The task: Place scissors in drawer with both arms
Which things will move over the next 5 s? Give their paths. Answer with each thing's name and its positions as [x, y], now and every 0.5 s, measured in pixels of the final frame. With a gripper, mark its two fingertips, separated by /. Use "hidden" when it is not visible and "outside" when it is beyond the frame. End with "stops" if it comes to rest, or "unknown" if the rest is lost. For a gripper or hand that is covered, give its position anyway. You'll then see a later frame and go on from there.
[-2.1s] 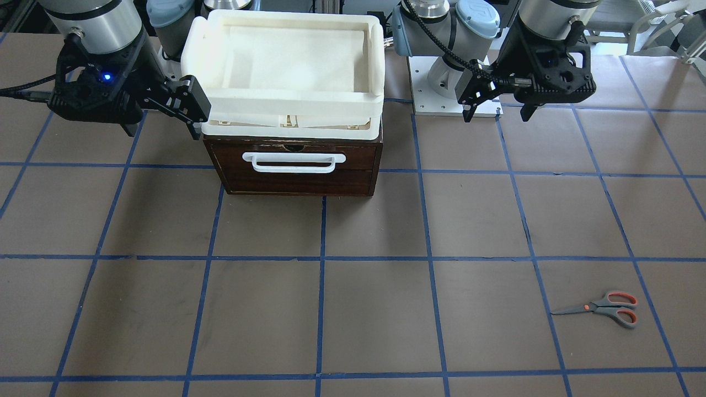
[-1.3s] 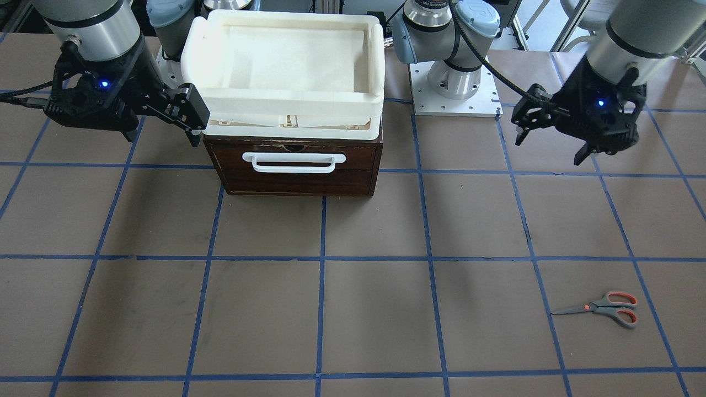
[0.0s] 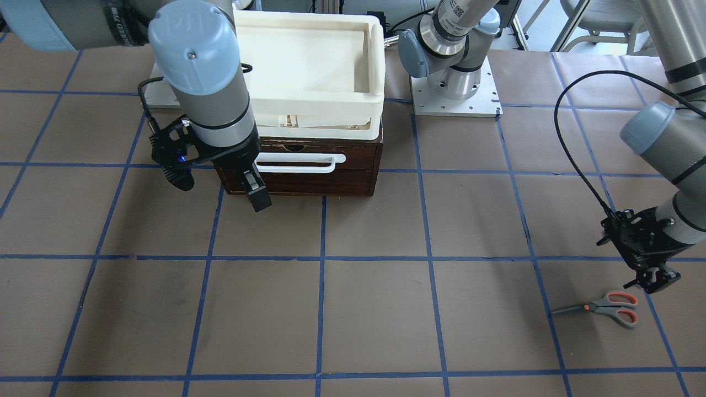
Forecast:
robot's left gripper: [624, 285]/[598, 246] [621, 295]/[595, 257] [609, 306]/[597, 267] [613, 316]/[607, 284] [605, 320]/[598, 287] [603, 321]/[592, 288] [601, 320]/[590, 290] [603, 318]/[596, 301] [602, 317]/[597, 303] [608, 317]/[602, 303] [609, 314]/[603, 300]
robot's right gripper: [259, 203]/[239, 162] [287, 217]/[274, 175] [302, 220]/[295, 178] [302, 218]/[299, 176] [298, 209]/[297, 167] [297, 206]/[296, 164] [297, 205]/[295, 163] [297, 207]/[296, 166] [297, 207]/[295, 166] [298, 210]/[295, 169] [303, 225]/[296, 184]

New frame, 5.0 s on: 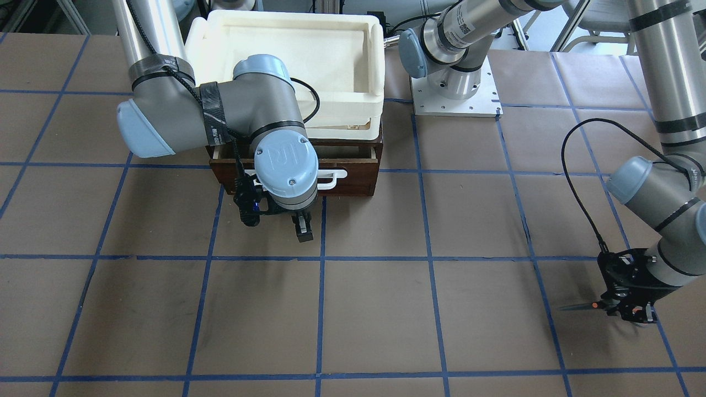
orange and grey scissors: [612, 305] [603, 299] [588, 289] [560, 273] [532, 256] [514, 227] [504, 196] [494, 180] stops
wooden drawer with white handle: [293, 165] [293, 169] [292, 172] [291, 176] [290, 179] [290, 183] [289, 187] [288, 191] [288, 193] stops
robot's left gripper: [608, 313]/[603, 299] [601, 307]/[595, 293] [585, 298]/[579, 284] [558, 288]/[552, 273] [532, 270]/[527, 254] [508, 237]/[504, 221] [496, 202]/[492, 186] [485, 188]/[481, 172] [493, 190]/[488, 174] stops
robot's right gripper: [303, 225]/[296, 185] [303, 234]/[294, 193] [304, 242]/[294, 201] [303, 252]/[293, 210] [301, 259]/[291, 217] [301, 268]/[290, 226] [298, 275]/[286, 232] [299, 283]/[286, 240] [299, 288]/[285, 245] [300, 298]/[287, 254] [294, 289]/[280, 243]

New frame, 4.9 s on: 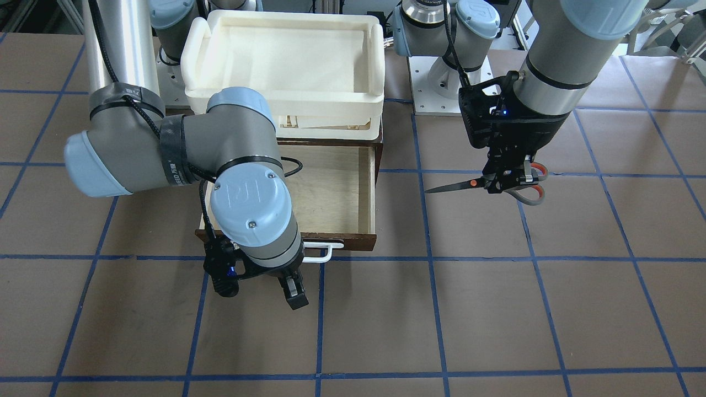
orange and grey scissors: [499, 184] [492, 184] [445, 191] [412, 195] [385, 197] [358, 198] [331, 194] [321, 190] [315, 186] [312, 187] [309, 188]
robot's left gripper: [492, 191]/[487, 175] [487, 191]/[482, 175] [440, 197]/[436, 181] [390, 202]/[386, 187] [371, 201]/[368, 186] [354, 205]/[350, 190] [327, 200]/[324, 185] [315, 194]/[312, 180] [311, 191]/[309, 177] [306, 192]/[304, 179] [304, 193]/[303, 180]
robot's right gripper: [297, 292]/[282, 247] [251, 271]/[227, 226] [176, 225]/[129, 196] [163, 178]/[106, 159] [164, 168]/[104, 154] [157, 169]/[96, 157] [151, 171]/[90, 157] stops

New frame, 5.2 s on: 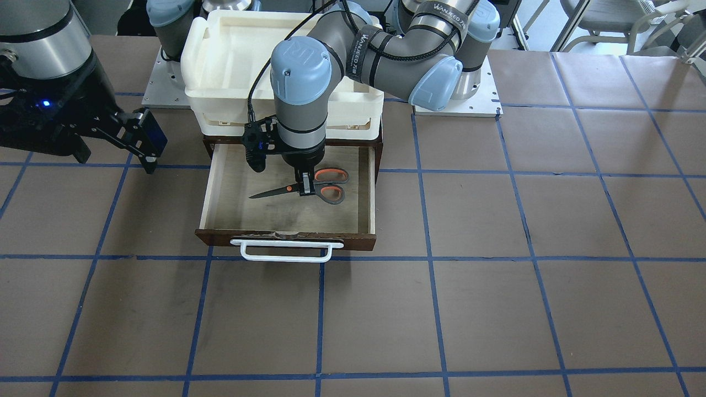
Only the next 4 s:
robot's left gripper: [304, 193]/[302, 180] [304, 193]/[303, 180] [303, 194]/[301, 179] [304, 195]/[301, 175] [309, 194]/[305, 174] [368, 196]/[358, 175] [464, 182]/[442, 159] [506, 166]/[457, 140] [507, 152]/[454, 145]
robot's right gripper: [151, 169]/[88, 159] [151, 169]/[89, 159] [153, 168]/[90, 157] [157, 166]/[95, 156] [159, 162]/[96, 153] [162, 160]/[99, 151] stops

